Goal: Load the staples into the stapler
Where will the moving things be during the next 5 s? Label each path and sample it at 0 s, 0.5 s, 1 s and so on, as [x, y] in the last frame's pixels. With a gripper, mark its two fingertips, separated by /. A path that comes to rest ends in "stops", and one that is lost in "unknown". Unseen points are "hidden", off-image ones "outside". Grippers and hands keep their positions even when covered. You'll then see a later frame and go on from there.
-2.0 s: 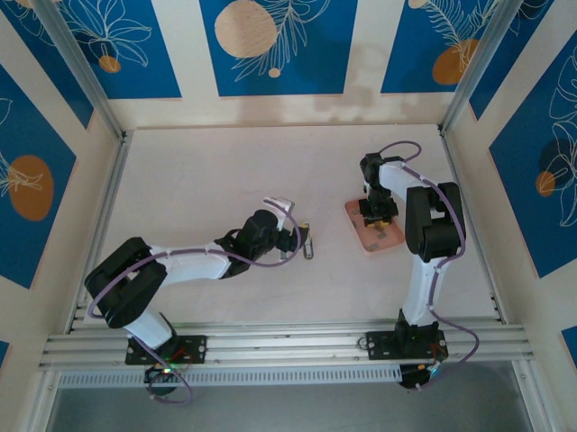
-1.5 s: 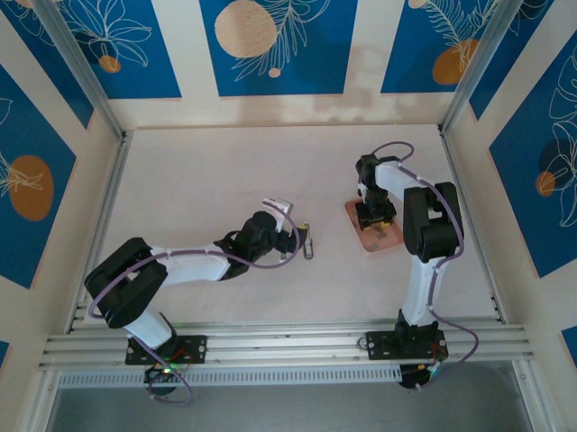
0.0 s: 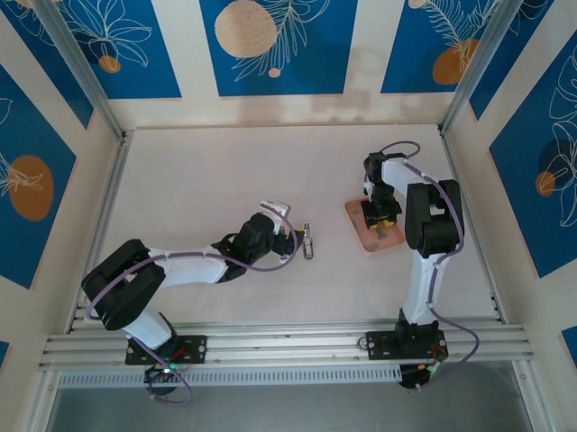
robot's left gripper: [276, 218]/[300, 230] [276, 218]/[300, 230] [276, 218]/[300, 229] [275, 219]/[299, 230] [267, 222]/[292, 232] [253, 225]/[279, 231] [236, 232]/[261, 235] [224, 234]/[251, 236] [217, 236]/[246, 238] [233, 230]/[258, 235] [257, 213]/[280, 221]
robot's right gripper: [374, 228]/[384, 227] [374, 228]/[379, 227] [372, 222]/[376, 222] [369, 220]/[373, 220] [364, 219]/[368, 219] [362, 210]/[365, 211] [347, 213]/[351, 214] [316, 232]/[320, 233] [292, 238]/[295, 238] [331, 214]/[335, 215] [369, 223]/[373, 224]

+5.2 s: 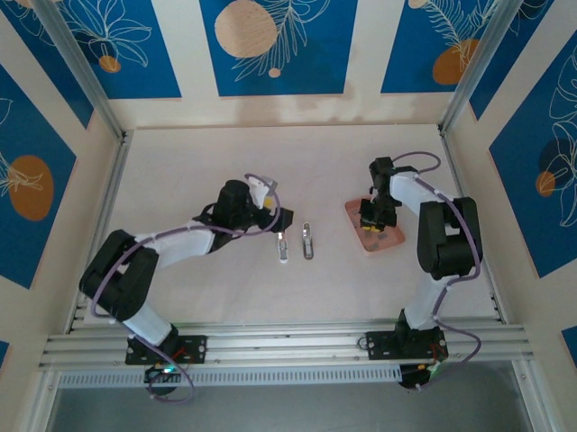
robot's left gripper: [271, 203]/[292, 212] [299, 197]/[314, 210] [317, 211]/[328, 225] [319, 224]/[328, 240] [318, 231]/[325, 248] [313, 222]/[325, 239] [303, 219]/[317, 234] [302, 225]/[315, 239] [309, 233]/[320, 247] [303, 230]/[315, 241] [281, 202]/[296, 209]
robot's right gripper: [366, 228]/[370, 229] [359, 219]/[371, 222] [354, 209]/[367, 212] [354, 209]/[367, 211] [356, 207]/[368, 209] [355, 206]/[368, 209] [354, 206]/[367, 209] [354, 206]/[367, 209] [352, 206]/[365, 209] [338, 203]/[351, 205] [304, 231]/[313, 231]

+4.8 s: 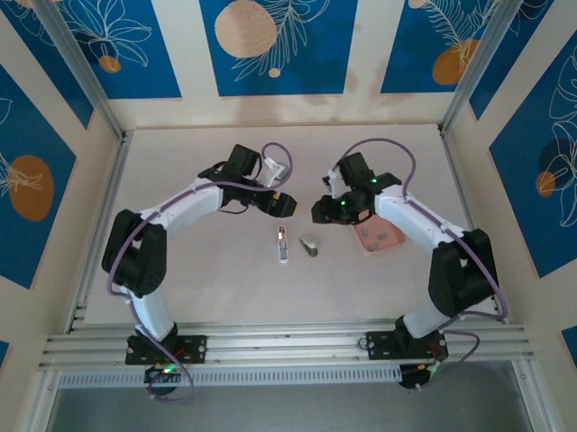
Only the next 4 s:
robot's left gripper: [282, 203]/[297, 211] [281, 207]/[296, 212] [292, 225]/[303, 232] [293, 245]/[302, 253] [258, 235]/[274, 240] [235, 226]/[254, 227] [181, 211]/[213, 209] [172, 214]/[204, 216] [163, 203]/[195, 202]
robot's right gripper: [314, 219]/[325, 219] [303, 244]/[308, 244] [304, 246]/[310, 246] [304, 236]/[311, 237] [289, 237]/[294, 237] [275, 253]/[278, 253] [300, 214]/[326, 212] [374, 206]/[404, 211] [366, 201]/[394, 202]

